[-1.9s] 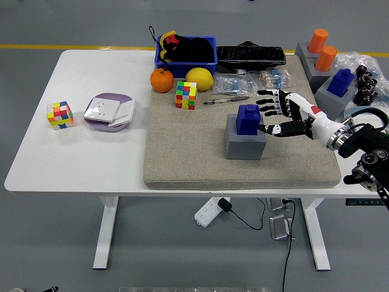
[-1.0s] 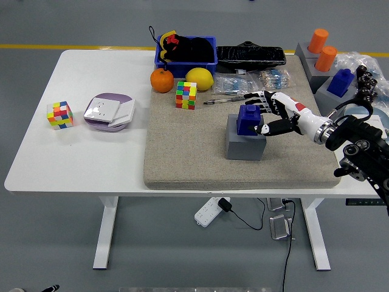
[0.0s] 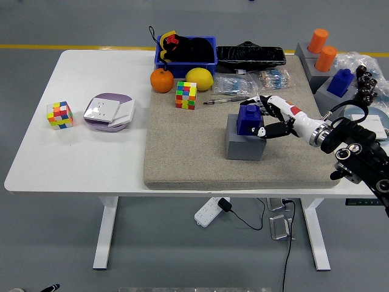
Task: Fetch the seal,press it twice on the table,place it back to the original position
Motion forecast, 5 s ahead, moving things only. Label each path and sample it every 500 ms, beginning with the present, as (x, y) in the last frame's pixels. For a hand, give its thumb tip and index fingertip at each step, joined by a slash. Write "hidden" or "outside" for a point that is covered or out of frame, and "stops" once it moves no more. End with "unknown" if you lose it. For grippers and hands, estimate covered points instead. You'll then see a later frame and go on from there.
blue block seal: (249, 120) (247, 119) (249, 111) (272, 102) (295, 113) (296, 134) (292, 137) (273, 109) (251, 109) (246, 116) (248, 119)
right robot hand: (247, 130)/(241, 103) (246, 128)/(239, 102) (249, 120)/(241, 93) (273, 111)/(265, 83) (296, 121)/(290, 94) (295, 141)/(291, 117) (292, 143)/(287, 119) (273, 118)/(267, 90) (252, 117)/(244, 90) (247, 124)/(238, 98) (248, 126)/(239, 100)

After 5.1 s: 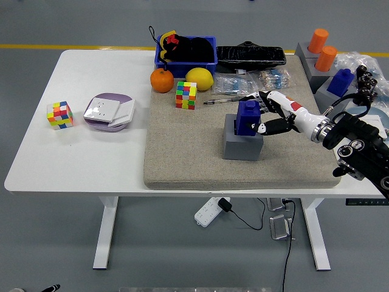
right robot hand: (249, 125)/(239, 100) (247, 127)/(238, 102) (244, 127)/(236, 103) (243, 129)/(235, 104) (243, 130)/(233, 105) (239, 134)/(232, 105) (239, 134)/(232, 102) (240, 134)/(233, 98) (251, 133)/(248, 95) (295, 125)/(291, 93) (369, 111)/(351, 99)

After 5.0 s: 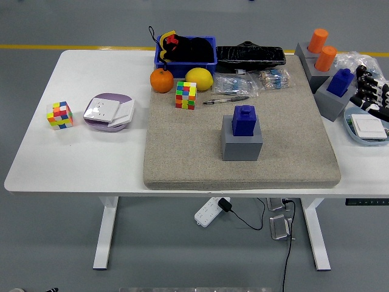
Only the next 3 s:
right robot hand: (369, 111)/(351, 99) (387, 106)/(380, 89) (387, 103)/(384, 87) (387, 106)/(384, 89) (387, 109)/(384, 92) (384, 112)/(380, 96) (380, 114)/(377, 97)

